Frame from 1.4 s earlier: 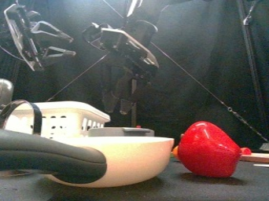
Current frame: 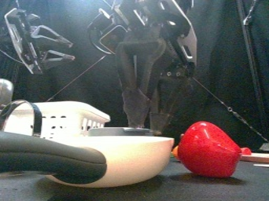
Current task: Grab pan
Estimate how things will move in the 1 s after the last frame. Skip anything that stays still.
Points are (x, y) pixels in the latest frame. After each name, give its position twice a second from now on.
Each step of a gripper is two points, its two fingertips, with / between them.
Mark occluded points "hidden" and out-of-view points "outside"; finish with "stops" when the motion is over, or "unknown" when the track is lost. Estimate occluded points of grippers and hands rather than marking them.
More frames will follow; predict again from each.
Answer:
white pan with gray handle: (93, 159) (93, 159) (162, 120)
robot's right gripper: (133, 101)/(157, 114) (135, 131)/(156, 139) (147, 140)/(151, 141)

